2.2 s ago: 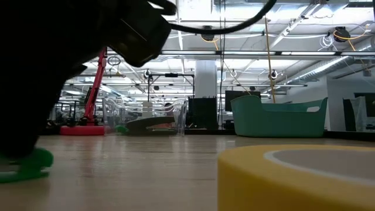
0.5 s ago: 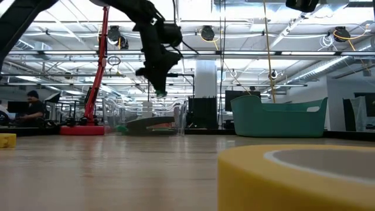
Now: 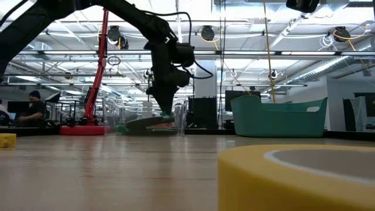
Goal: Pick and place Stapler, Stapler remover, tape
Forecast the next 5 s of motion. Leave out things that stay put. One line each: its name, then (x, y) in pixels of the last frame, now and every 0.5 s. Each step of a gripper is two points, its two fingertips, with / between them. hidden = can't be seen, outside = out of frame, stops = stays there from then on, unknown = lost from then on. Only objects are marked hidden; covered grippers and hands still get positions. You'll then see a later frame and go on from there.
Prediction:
small green stapler: (167, 115) (169, 121) (173, 122) (174, 127) (176, 132) stops
robot's left gripper: (166, 114)/(168, 113) (170, 120)/(172, 119) (174, 119)/(176, 119) (173, 119)/(177, 118) (169, 117)/(173, 117) (168, 95)/(172, 93) (134, 76)/(136, 73) (109, 61)/(114, 59) (94, 43)/(109, 41) outside (36, 48)/(60, 47)

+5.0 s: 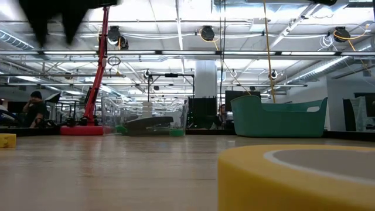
small yellow stapler: (5, 141) (5, 141) (5, 141) (5, 141) (5, 141) (5, 141) (5, 141) (5, 141) (10, 139) (54, 121) (144, 78)
robot's left gripper: (36, 48)/(60, 47) outside outside outside outside (27, 130)/outside outside (3, 144)/outside outside (48, 128)/(45, 127) (148, 81)/(150, 79)

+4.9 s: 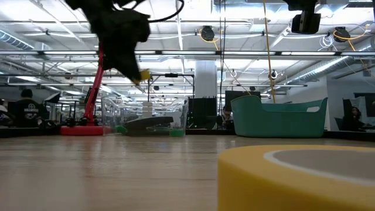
small yellow stapler: (141, 76) (157, 87) (159, 103) (161, 119) (162, 126) (162, 133) stops
robot's left gripper: (138, 83)/(139, 82) (158, 90)/(159, 89) (169, 118)/(171, 117) (158, 130)/(160, 129) (158, 130)/(165, 128) (161, 118)/(166, 116) (166, 90)/(171, 86) (174, 16)/outside outside outside (237, 80)/(293, 36)

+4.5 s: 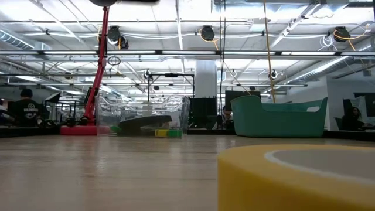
yellow tape roll: (313, 183) (313, 183) (313, 183) (309, 183) (299, 111) hidden hidden hidden hidden hidden hidden
robot's left gripper: outside (237, 80)/(293, 36) (224, 71)/outside outside (270, 184)/(289, 182) outside outside outside outside outside outside

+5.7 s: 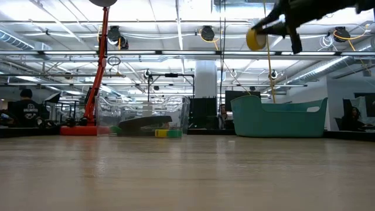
yellow tape roll: (256, 39) (255, 79) hidden hidden hidden hidden hidden hidden hidden hidden hidden
robot's right gripper: (254, 33)/(255, 35) (251, 79)/(252, 80) (245, 98)/(246, 98) (249, 116)/(250, 116) (250, 121)/(251, 121) (251, 121)/(252, 121) (251, 122)/(255, 122) (247, 116)/(253, 117) (230, 44)/(232, 51) outside outside

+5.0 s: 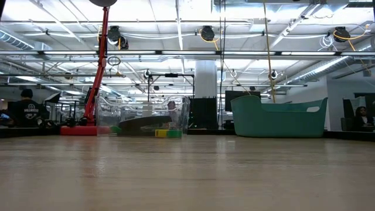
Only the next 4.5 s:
robot's right gripper: outside outside outside (348, 9)/(348, 9) (338, 33)/(338, 33) (320, 60)/(320, 60) (306, 70)/(306, 70) (305, 82)/(305, 82) (305, 77)/(305, 77) (304, 65)/(304, 65)

